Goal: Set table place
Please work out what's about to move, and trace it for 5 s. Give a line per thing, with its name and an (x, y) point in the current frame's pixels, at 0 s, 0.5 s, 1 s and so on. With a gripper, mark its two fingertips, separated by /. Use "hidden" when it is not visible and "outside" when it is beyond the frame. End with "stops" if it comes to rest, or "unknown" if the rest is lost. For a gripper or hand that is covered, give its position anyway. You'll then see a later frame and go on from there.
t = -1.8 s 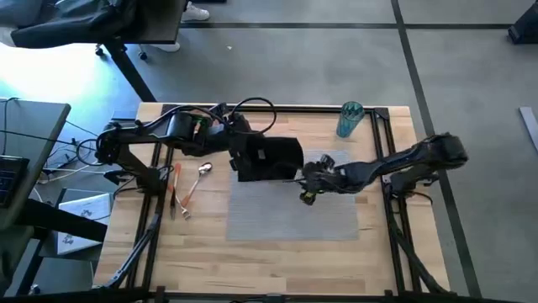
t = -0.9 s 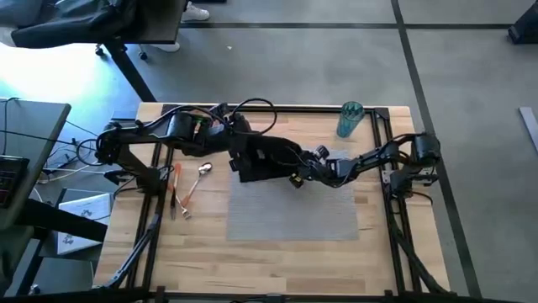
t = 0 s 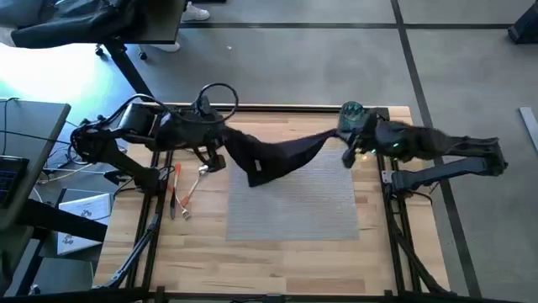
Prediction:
black cloth napkin: (274, 155) (279, 144) (285, 133) (290, 122) (278, 141) (266, 161) (261, 168) (261, 168) (262, 172) (269, 169) (272, 161)
left gripper: (225, 134)/(226, 136) (229, 130)/(229, 133) (233, 127)/(233, 129) (236, 123)/(236, 125) (225, 147)/(226, 149) (214, 171)/(216, 172) (210, 180)/(212, 182) (211, 180)/(212, 182) (211, 180)/(213, 181) (226, 174)/(227, 177) (234, 138)/(235, 141)
right gripper: (335, 131)/(334, 134) (342, 126)/(341, 129) (350, 121)/(349, 123) (357, 115)/(356, 118) (335, 149)/(333, 157) (313, 183)/(309, 197) (293, 196)/(290, 209) (291, 199)/(290, 205) (298, 197)/(297, 199) (319, 159)/(318, 162) (346, 114)/(345, 116)

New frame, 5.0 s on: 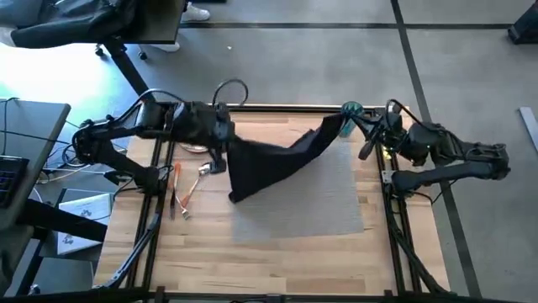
black cloth napkin: (272, 161) (283, 130) (283, 147) (276, 177) (271, 202) (270, 207) (269, 209) (269, 211) (269, 212) (270, 213) (271, 216)
left gripper: (234, 138)/(235, 141) (235, 104)/(235, 106) (227, 144)/(228, 146) (222, 195)/(223, 197) (216, 234)/(216, 236) (213, 245)/(214, 247) (213, 253)/(214, 255) (213, 259)/(215, 260) (215, 259)/(217, 260) (218, 262)/(220, 263) (217, 263)/(218, 265)
right gripper: (346, 114)/(345, 116) (361, 92)/(359, 94) (349, 142)/(348, 144) (339, 198)/(339, 200) (334, 241)/(333, 244) (329, 247)/(328, 250) (328, 247)/(327, 250) (327, 247)/(326, 250) (327, 247)/(326, 250) (328, 247)/(327, 250) (335, 254)/(334, 257)

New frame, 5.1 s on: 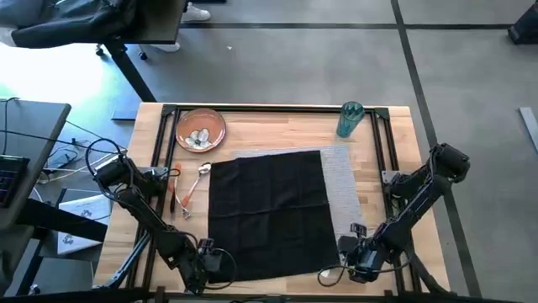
right gripper: (336, 256)/(335, 258) (332, 260)/(331, 263) stops

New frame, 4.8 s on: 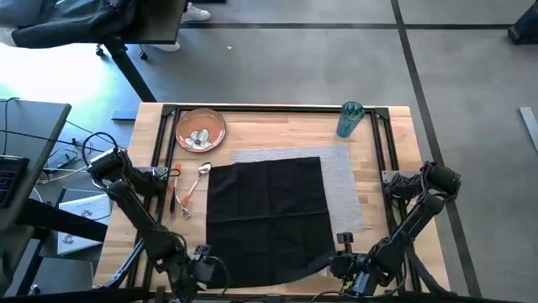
black cloth napkin: (268, 223) (269, 224) (269, 223) (268, 222) (266, 223) (263, 210) (262, 201) (263, 197) stops
left gripper: (211, 268)/(213, 269) (213, 269)/(215, 270) (213, 269)/(215, 271) (209, 267)/(211, 269) (205, 262)/(206, 263) (203, 232)/(205, 233) (203, 208)/(205, 209) (208, 192)/(209, 194) (210, 182)/(212, 183) (207, 180)/(214, 184) (206, 187)/(218, 193)
right gripper: (328, 261)/(327, 263) (328, 260)/(327, 262) (329, 258)/(328, 261) (329, 259)/(328, 262) (326, 256)/(325, 259) (314, 230)/(314, 232) (307, 205)/(306, 208) (306, 184)/(304, 186) (305, 170)/(303, 172) (305, 166)/(299, 172) (309, 176)/(301, 188)

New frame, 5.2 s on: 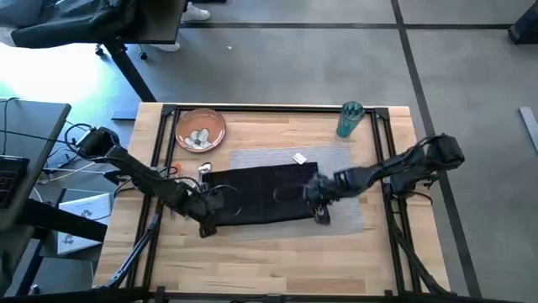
black cloth napkin: (263, 195) (263, 195) (263, 195) (263, 195) (263, 195) (263, 195) (263, 195) (264, 195) (262, 199) (260, 205) (261, 206)
left gripper: (207, 193)/(219, 199) (204, 205)/(214, 214) (208, 204)/(221, 211) (206, 210)/(217, 219) (208, 212)/(214, 217) (209, 213)/(211, 215) (209, 213)/(211, 215) (210, 214)/(212, 215) (206, 214)/(208, 216) (202, 214)/(204, 216) (205, 210)/(206, 211)
right gripper: (312, 184)/(304, 197) (319, 195)/(311, 209) (311, 194)/(304, 209) (316, 201)/(310, 212) (315, 204)/(312, 209) (314, 205)/(313, 208) (315, 205)/(313, 208) (316, 204)/(314, 206) (315, 201)/(313, 203) (313, 197)/(311, 199) (312, 190)/(310, 193)

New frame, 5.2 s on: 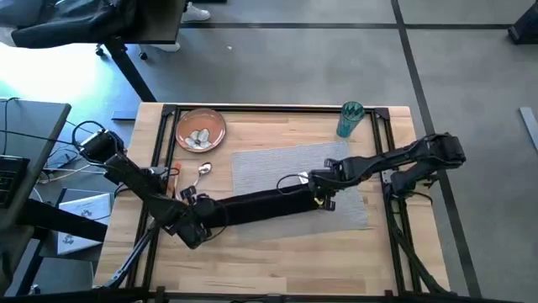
left gripper: (208, 206)/(209, 208) (209, 205)/(211, 206) (210, 203)/(217, 206) (210, 202)/(223, 208) (209, 203)/(222, 209) (212, 204)/(224, 210) (230, 202)/(237, 207) (246, 202)/(248, 205) stops
right gripper: (312, 187)/(310, 189) (313, 185)/(311, 188) (312, 182)/(307, 189) (311, 182)/(303, 194) (317, 185)/(310, 197) (318, 187)/(310, 199) (322, 187)/(320, 201) (325, 189)/(330, 205) (325, 189)/(330, 205) (326, 189)/(330, 202) (325, 193)/(327, 198)

